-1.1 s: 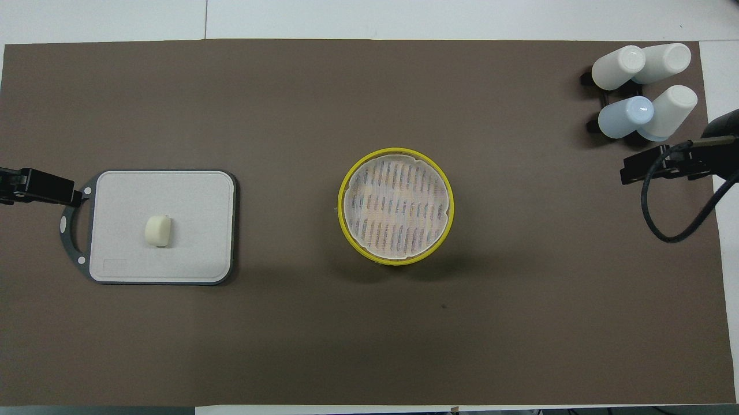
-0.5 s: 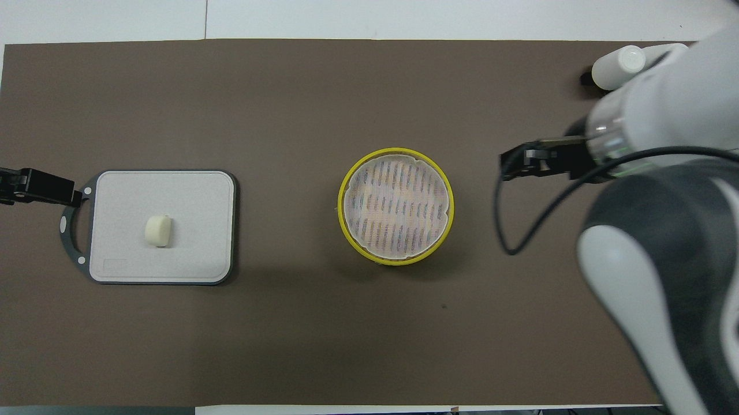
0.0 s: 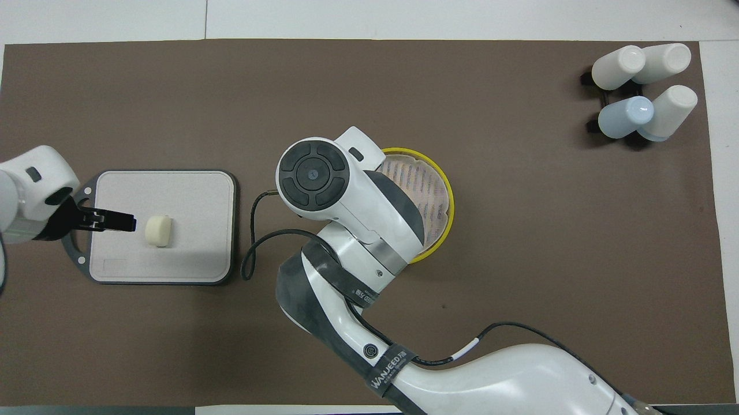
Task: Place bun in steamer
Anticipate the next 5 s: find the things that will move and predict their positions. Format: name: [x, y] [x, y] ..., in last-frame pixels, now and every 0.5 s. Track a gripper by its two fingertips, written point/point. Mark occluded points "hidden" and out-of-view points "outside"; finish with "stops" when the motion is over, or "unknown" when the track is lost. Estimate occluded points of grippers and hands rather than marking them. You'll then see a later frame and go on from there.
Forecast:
pale bun: [158, 231] [158, 231] [158, 231] [165, 219] [174, 202] hidden hidden [391, 213] [391, 213] hidden hidden
yellow-rimmed steamer lid with white liner: [396, 205] [396, 205] [438, 194] [552, 180] [634, 186] [643, 187] [642, 189] [639, 189] hidden [401, 201] [399, 203]
robot's left gripper: [127, 222]/[78, 220] [173, 244]/[133, 236] [174, 238]/[139, 230] [165, 235]/[153, 232] [256, 173]/[242, 176] [397, 213]/[384, 216] [404, 212]/[375, 218] [293, 189]/[243, 203] [110, 197]/[51, 203] [89, 199]/[27, 201] [79, 199]/[14, 201]
robot's right gripper: [359, 193]/[312, 194] [365, 198]/[326, 198] [346, 203]/[342, 203] [504, 167]/[499, 167] [582, 190]/[577, 191] [599, 194]/[594, 195] [597, 196]/[593, 197] [580, 191]/[576, 192] [369, 211]/[365, 211] [345, 206]/[341, 207] [343, 206]/[339, 206]

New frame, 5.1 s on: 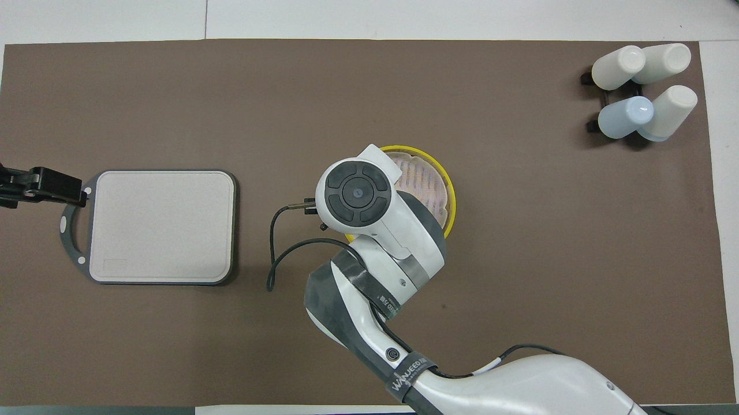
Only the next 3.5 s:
robot's right gripper: [343, 206]/[339, 206] [342, 206]/[338, 207] [347, 209]/[334, 209] [410, 172]/[359, 166] [636, 175]/[573, 174] [647, 192]/[586, 195] [656, 182]/[594, 185] [663, 177]/[599, 179]

